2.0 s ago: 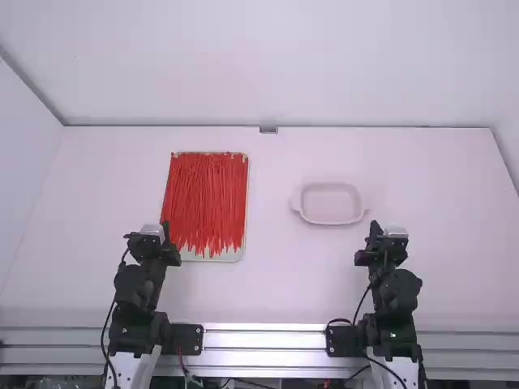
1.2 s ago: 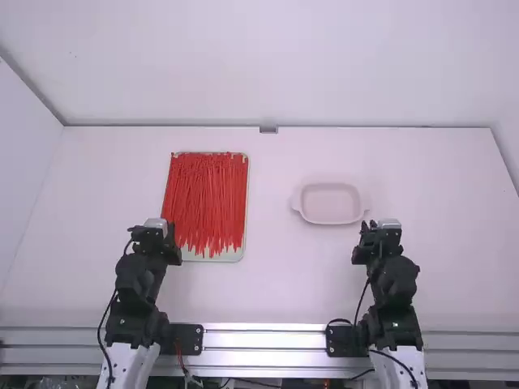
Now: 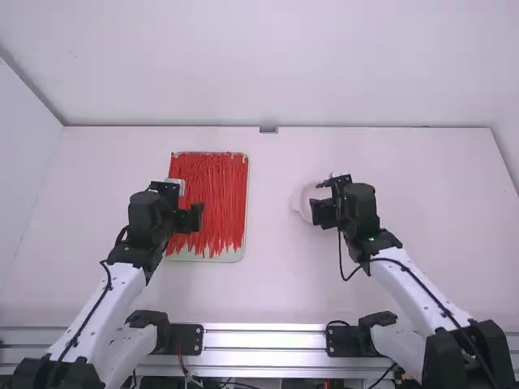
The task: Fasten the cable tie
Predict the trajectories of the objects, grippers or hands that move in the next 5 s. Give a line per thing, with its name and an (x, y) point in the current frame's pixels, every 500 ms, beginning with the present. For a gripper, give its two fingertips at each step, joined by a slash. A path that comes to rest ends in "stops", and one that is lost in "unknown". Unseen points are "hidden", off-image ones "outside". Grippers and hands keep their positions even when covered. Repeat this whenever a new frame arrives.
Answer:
robot's left gripper: (176, 201)/(203, 205) (182, 194)/(212, 196) (182, 174)/(213, 175) (195, 166)/(214, 165) (204, 166)/(219, 167) (209, 168)/(220, 169) (210, 168)/(220, 168) (214, 175)/(221, 176) stops
robot's right gripper: (311, 200)/(338, 193) (295, 202)/(325, 193) (292, 198)/(322, 188) (300, 192)/(330, 185) (291, 196)/(321, 187) (286, 196)/(314, 186) (282, 192)/(311, 181) stops

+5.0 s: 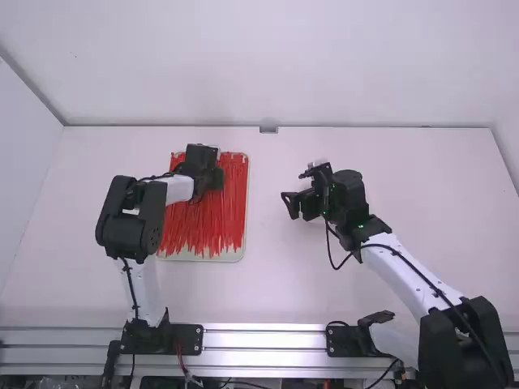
red cable tie: (212, 205) (211, 205) (211, 204) (211, 202) (208, 193) (196, 199) (207, 197) (230, 186) (252, 173) (263, 177) (268, 175)
robot's left gripper: (216, 176)/(221, 176) (217, 176)/(220, 176) (216, 174)/(220, 174) (218, 174)/(219, 174) (211, 142)/(212, 142) (196, 148)/(198, 148) (211, 149)/(212, 149) (237, 139)/(238, 139) (261, 122)/(262, 122) (274, 126)/(276, 126) (275, 123)/(276, 124)
robot's right gripper: (283, 194)/(311, 183) (283, 194)/(311, 183) (283, 194)/(311, 183) (283, 194)/(311, 183) (282, 191)/(310, 180) (271, 195)/(296, 180) (266, 192)/(288, 175) (277, 176)/(300, 160) (264, 168)/(287, 155) (257, 160)/(281, 151) (262, 155)/(271, 154)

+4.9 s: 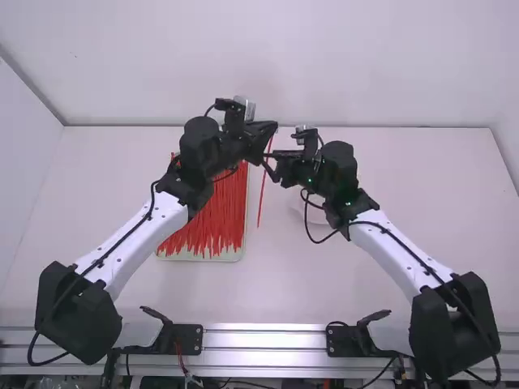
red cable tie: (265, 176) (279, 171) (293, 166) (293, 166) (283, 170) (277, 171) (275, 172) (272, 173) (265, 152) (264, 144) (267, 139)
robot's left gripper: (275, 124)/(276, 125) (272, 121)/(277, 123) (254, 106)/(269, 119) (261, 115)/(261, 138) (277, 133)/(272, 156) (278, 139)/(275, 151) (285, 145)/(285, 145) (282, 139)/(282, 139) (268, 116)/(268, 116) (267, 100)/(267, 100) (268, 98)/(268, 98)
robot's right gripper: (260, 155)/(273, 153) (273, 152)/(273, 152) (293, 144)/(293, 144) (295, 147)/(295, 147) (277, 157)/(277, 157) (272, 160)/(272, 160) (269, 162)/(269, 162) (267, 174)/(270, 151) (267, 189)/(272, 161) (263, 192)/(265, 173) (264, 182)/(264, 182)

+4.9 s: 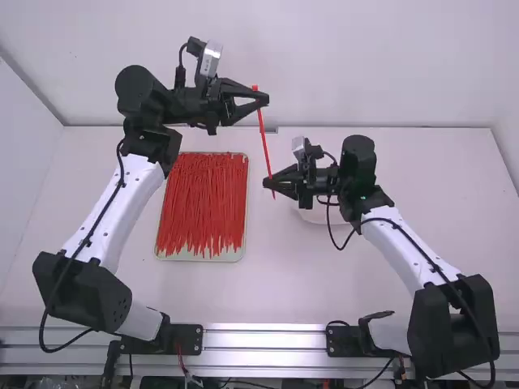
red cable tie: (264, 142) (279, 126) (304, 103) (323, 94) (326, 102) (313, 111) (305, 113) (302, 115) stops
robot's left gripper: (268, 98)/(268, 98) (268, 88)/(268, 116) (259, 88)/(261, 115) (257, 85)/(262, 111) (249, 77)/(263, 96) (260, 78)/(276, 95) (276, 80)/(288, 92) (275, 72)/(284, 79) (286, 73)/(295, 82) (285, 70)/(291, 74) (285, 70)/(290, 73)
robot's right gripper: (264, 182)/(264, 182) (270, 173)/(270, 173) (294, 149)/(294, 149) (313, 126)/(313, 126) (327, 141)/(327, 141) (319, 152)/(319, 152) (313, 158)/(313, 158) stops

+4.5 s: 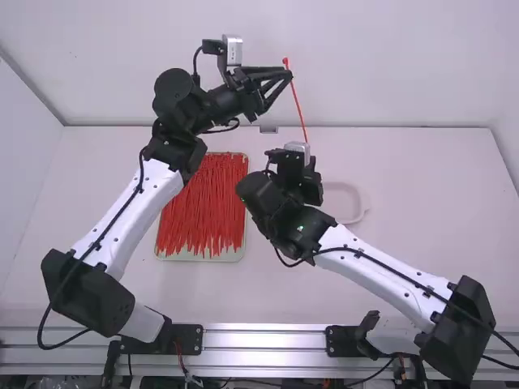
red cable tie: (300, 115) (298, 116) (297, 116) (292, 118) (279, 125) (266, 133) (258, 140) (258, 141) (257, 130) (258, 133) (259, 137)
robot's left gripper: (285, 70)/(291, 74) (285, 70)/(290, 73) (285, 68)/(285, 68) (281, 67)/(281, 67) (250, 63)/(250, 63) (256, 78)/(256, 78) (259, 94)/(259, 94) (259, 96)/(259, 96) (258, 83)/(258, 83) (256, 71)/(256, 71) (255, 78)/(255, 78)
robot's right gripper: (313, 158)/(313, 158) (313, 159)/(313, 159) (313, 159)/(313, 159) (283, 161)/(322, 160) (275, 152)/(321, 141) (290, 147)/(330, 127) (306, 137)/(329, 113) (309, 135)/(323, 118) (299, 153)/(309, 120) (292, 161)/(301, 120) (293, 166)/(299, 119)

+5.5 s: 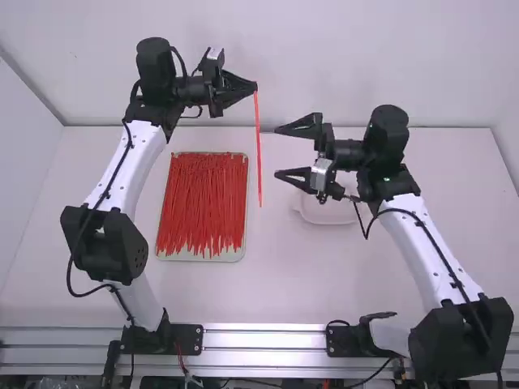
red cable tie: (258, 144) (258, 147) (260, 147) (263, 147) (264, 146) (264, 144) (263, 139) (263, 136) (263, 135) (263, 134) (263, 117)
robot's right gripper: (276, 173)/(277, 132) (267, 172)/(266, 151) (261, 175)/(260, 162) (261, 172)/(261, 166) (262, 173)/(262, 169) (262, 174)/(262, 170) (262, 174)/(262, 171) (262, 172)/(262, 172) (266, 169)/(266, 169) (263, 158)/(263, 158) (261, 141)/(261, 141)

